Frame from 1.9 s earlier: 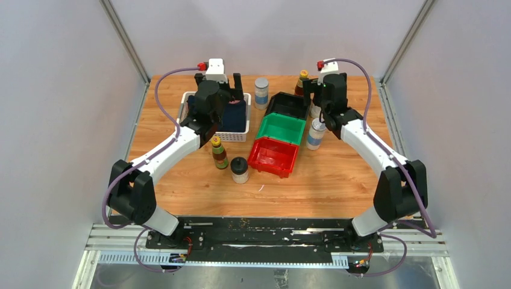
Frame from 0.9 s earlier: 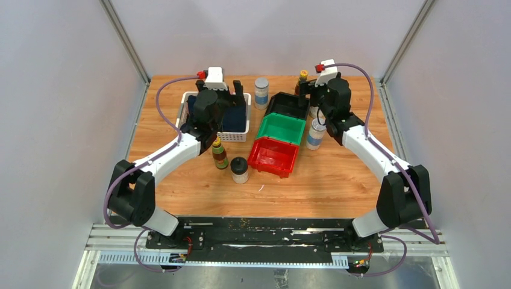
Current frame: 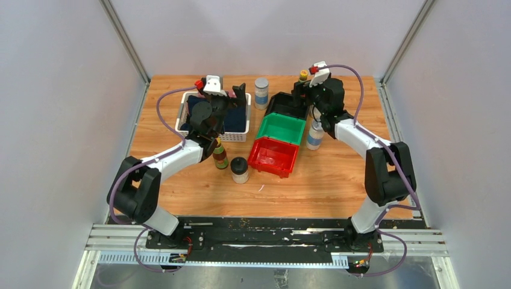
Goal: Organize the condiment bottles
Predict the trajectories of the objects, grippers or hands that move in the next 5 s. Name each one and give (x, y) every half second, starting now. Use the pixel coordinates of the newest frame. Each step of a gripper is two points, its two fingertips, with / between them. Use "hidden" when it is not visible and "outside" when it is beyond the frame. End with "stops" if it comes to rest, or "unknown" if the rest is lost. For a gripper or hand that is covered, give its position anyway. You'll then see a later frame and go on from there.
robot's right gripper: (292, 91)/(312, 84) (293, 85)/(313, 78) (291, 79)/(310, 72) (293, 76)/(311, 70) (293, 73)/(311, 67) (293, 75)/(309, 70) (293, 76)/(306, 72) (297, 75)/(304, 73) stops

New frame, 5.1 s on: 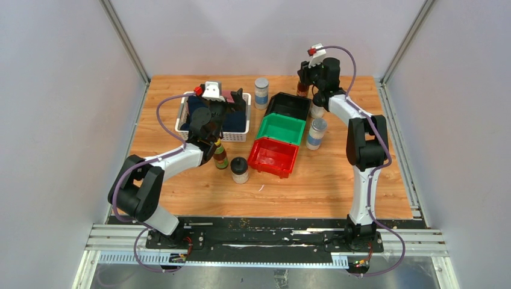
yellow-capped brown sauce bottle: (303, 84) (303, 82) (304, 78) (305, 75) (302, 87) (301, 97) (300, 100) stops
robot's left gripper: (217, 86)/(241, 88) (217, 86)/(241, 88) (217, 86)/(241, 88) (217, 88)/(240, 89) (218, 90)/(241, 91) (218, 91)/(240, 92) (217, 91)/(240, 91) (219, 94)/(241, 94) stops
robot's right gripper: (299, 71)/(305, 69) (299, 67)/(306, 65) (301, 60)/(308, 57) (302, 53)/(309, 50) (296, 69)/(303, 66) (295, 81)/(302, 77) (295, 81)/(302, 78) (292, 90)/(299, 87) (296, 86)/(303, 83) (296, 91)/(303, 88) (296, 91)/(304, 88)

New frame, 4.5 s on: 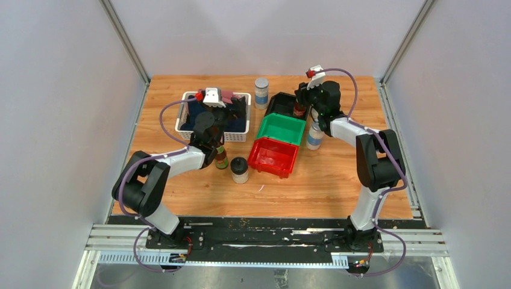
robot's left gripper: (222, 96)/(244, 96) (222, 96)/(244, 96) (222, 96)/(244, 96) (220, 93)/(242, 94) (216, 83)/(240, 84) (213, 80)/(237, 80) (213, 84)/(237, 83) stops
robot's right gripper: (296, 90)/(302, 88) (294, 91)/(305, 87) (291, 90)/(308, 83) (292, 73)/(311, 65) (279, 61)/(299, 49) (262, 80)/(279, 67) (254, 87)/(270, 74) (251, 87)/(266, 76) (250, 86)/(265, 76) (252, 87)/(267, 78) (255, 86)/(265, 81)

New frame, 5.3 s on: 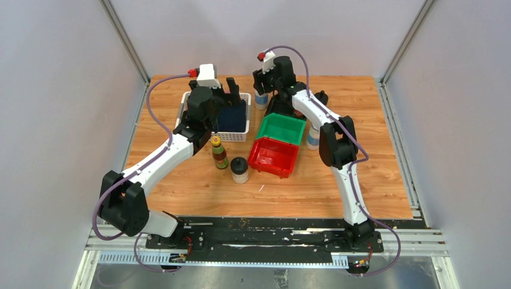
blue-label shaker jar with silver lid: (261, 93) (261, 93) (261, 89) (260, 85) (261, 86) (264, 95) (271, 109) (279, 118) (287, 123) (290, 126) (291, 127)
robot's left gripper: (213, 87)/(237, 85) (213, 87)/(237, 85) (213, 87)/(237, 85) (213, 87)/(237, 85) (213, 87)/(237, 85) (206, 83)/(231, 80) (207, 93)/(231, 90) (207, 102)/(230, 98) (206, 106)/(229, 100) stops
robot's right gripper: (254, 86)/(265, 80) (255, 87)/(265, 81) (255, 87)/(265, 80) (254, 81)/(264, 75) (254, 75)/(264, 67) (254, 86)/(265, 77) (261, 100)/(273, 91) (271, 108)/(283, 99) (278, 113)/(291, 105) (284, 115)/(297, 110) (286, 116)/(300, 113)

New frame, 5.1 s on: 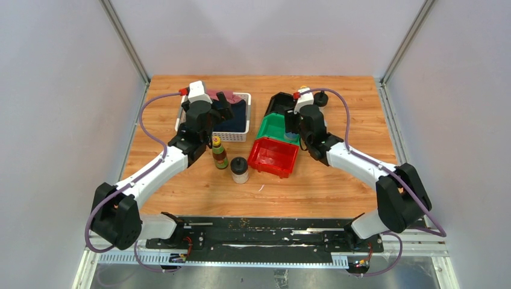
robot's left gripper: (205, 108)/(228, 103) (205, 108)/(228, 103) (205, 109)/(228, 103) (205, 109)/(228, 103) (206, 109)/(228, 103) (206, 109)/(228, 103) (206, 109)/(228, 103) (205, 104)/(229, 99) (203, 102)/(228, 99) (212, 56)/(239, 56) (212, 72)/(239, 78)
robot's right gripper: (287, 117)/(301, 114) (287, 119)/(301, 116) (287, 119)/(301, 116) (287, 120)/(301, 117) (288, 119)/(301, 117) (286, 120)/(303, 117) (286, 114)/(304, 111) (286, 80)/(308, 75) (286, 58)/(310, 51) (297, 48)/(323, 41) (302, 43)/(328, 38)

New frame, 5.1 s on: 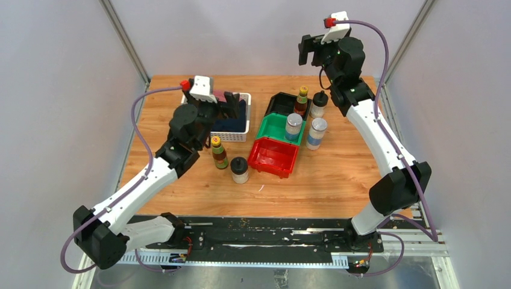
robot's left gripper: (213, 89)/(239, 93) (202, 119)/(229, 119) (197, 134)/(222, 134) (203, 145)/(227, 148) (206, 150)/(229, 154) (207, 146)/(229, 151) (208, 144)/(229, 148) (208, 142)/(229, 145) (207, 141)/(228, 144) (208, 140)/(224, 143) (210, 139)/(224, 141)
robot's right gripper: (300, 44)/(325, 39) (296, 46)/(321, 40) (295, 48)/(319, 41) (293, 49)/(317, 42) (293, 50)/(316, 42) (292, 50)/(315, 42) (292, 50)/(315, 42) (292, 51)/(315, 43) stops

